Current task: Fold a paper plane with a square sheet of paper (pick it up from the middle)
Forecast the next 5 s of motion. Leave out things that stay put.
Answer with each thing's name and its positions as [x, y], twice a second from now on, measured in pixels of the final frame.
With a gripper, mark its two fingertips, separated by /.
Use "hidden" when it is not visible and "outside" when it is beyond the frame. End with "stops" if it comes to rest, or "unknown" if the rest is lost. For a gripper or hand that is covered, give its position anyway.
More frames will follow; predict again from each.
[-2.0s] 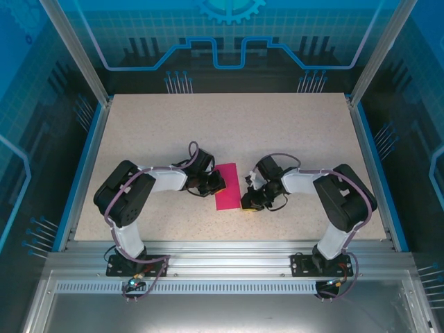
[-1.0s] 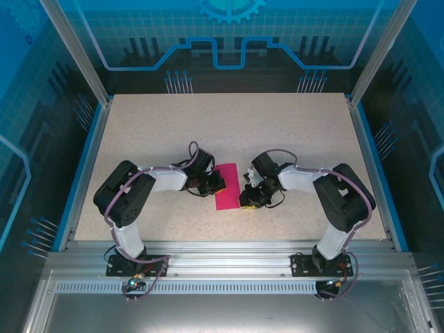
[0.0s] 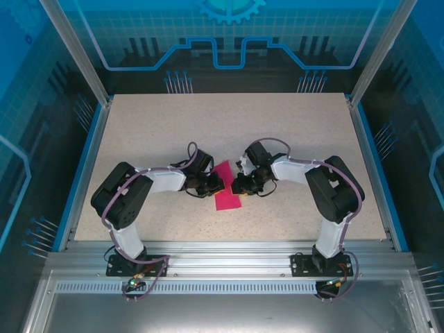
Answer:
pink folded paper: [225, 186] [232, 182] [240, 185] [241, 188] [234, 191] [229, 192] stops
robot's left gripper: [221, 190]/[223, 189] [213, 182]/[221, 178] [188, 183]/[199, 176] [170, 189]/[182, 180] [190, 190]/[202, 184] [218, 193]/[226, 191] [217, 194]/[222, 193] [217, 193]/[221, 191] [217, 193]/[222, 191] [220, 189]/[225, 187] [219, 193]/[223, 191]
robot's right gripper: [233, 193]/[236, 194] [240, 190]/[240, 190] [265, 181]/[266, 181] [220, 201]/[226, 199] [245, 175]/[261, 174] [251, 187]/[271, 191] [243, 198]/[255, 199] [236, 192]/[246, 194] stops

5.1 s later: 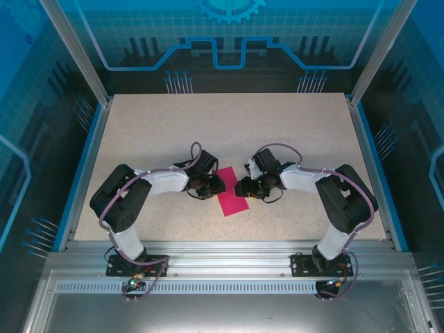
robot's right gripper: [236, 195]/[245, 196] [235, 202]/[244, 203] [238, 205]/[246, 207] [237, 209]/[245, 210] [240, 208]/[249, 209] [241, 208]/[249, 209] [237, 207]/[245, 207] [239, 205]/[248, 205] [238, 206]/[246, 206] [237, 206]/[244, 206] [239, 205]/[247, 205]

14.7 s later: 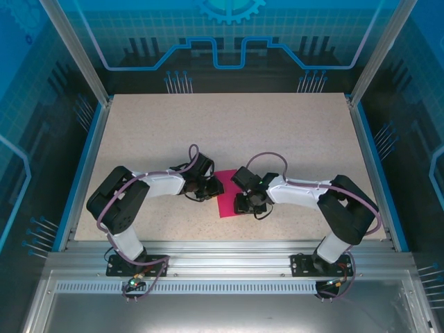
robot's left gripper: [219, 194]/[222, 193] [219, 194]/[222, 193] [219, 194]/[222, 193] [219, 197]/[222, 195] [219, 198]/[222, 197] [220, 199]/[223, 197] [220, 198]/[223, 196] [220, 198]/[223, 197] [219, 198]/[223, 196] [217, 199]/[222, 197] [217, 206]/[226, 206]
robot's right gripper: [239, 210]/[249, 210] [237, 210]/[243, 210] [241, 214]/[252, 215] [242, 212]/[251, 216] [226, 217]/[236, 222] [224, 216]/[233, 222] [225, 211]/[233, 218] [234, 204]/[243, 210] [230, 199]/[239, 203] [231, 198]/[238, 201] [230, 199]/[234, 201]

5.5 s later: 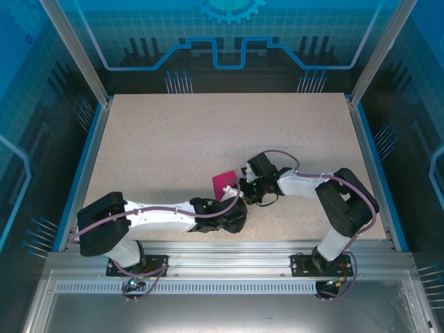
robot's left gripper: [224, 212]/[240, 220] [227, 211]/[242, 220] [230, 211]/[236, 214] [231, 210]/[232, 210] [228, 208]/[228, 208] [228, 203]/[228, 204] stops
robot's right gripper: [231, 198]/[235, 200] [230, 199]/[235, 201] [230, 198]/[235, 200] [231, 198]/[236, 200] [236, 191]/[243, 193] [235, 185]/[240, 186] [241, 191]/[246, 192] [244, 200]/[248, 201] [241, 201]/[245, 202] stops

